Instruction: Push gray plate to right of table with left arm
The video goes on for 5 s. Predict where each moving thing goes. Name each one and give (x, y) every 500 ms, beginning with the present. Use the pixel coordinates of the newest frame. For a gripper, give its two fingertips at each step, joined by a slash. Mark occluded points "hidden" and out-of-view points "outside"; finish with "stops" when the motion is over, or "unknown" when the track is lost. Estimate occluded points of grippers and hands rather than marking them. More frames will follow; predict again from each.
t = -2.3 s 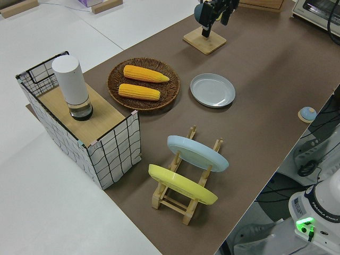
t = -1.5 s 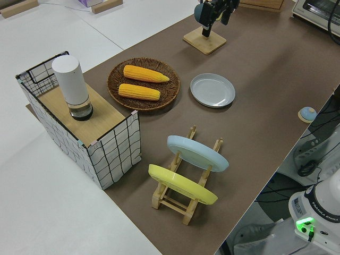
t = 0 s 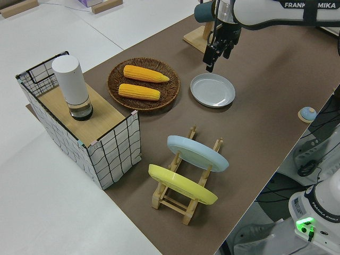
gray plate: (213, 90) (213, 90) (213, 90) (213, 90) (213, 90) (213, 90) (213, 91) (214, 92) (216, 91) (222, 87) (233, 80)
black robot gripper: (209, 71)/(226, 57) (207, 79)/(224, 66) (205, 87)/(221, 74) (203, 95)/(219, 81) (202, 102)/(217, 89) (200, 109)/(215, 95) (201, 111)/(212, 100) (203, 110)/(209, 104) (206, 107)/(209, 104) (213, 102)/(215, 100) (224, 94)/(227, 92)

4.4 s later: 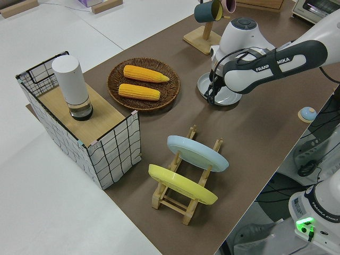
gray plate: (220, 89) (231, 81) (242, 74) (255, 65) (267, 55) (278, 49) (284, 46) stops
black robot gripper: (210, 104)/(212, 101) (222, 96)/(224, 93) (234, 87)/(236, 85) (248, 78)/(250, 75) (262, 68)/(264, 66) (273, 61)/(275, 59) (279, 59)/(282, 56) (278, 60)/(286, 53) (272, 59)/(283, 50) (265, 58)/(277, 47) (252, 60)/(265, 48)

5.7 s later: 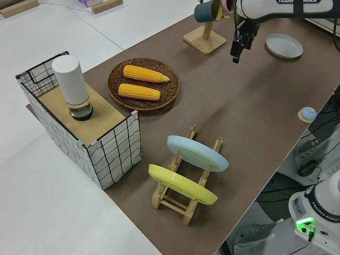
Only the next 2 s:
black robot gripper: (235, 62)/(248, 49) (221, 65)/(236, 51) (214, 60)/(230, 47) (212, 52)/(229, 38) (210, 49)/(227, 37)

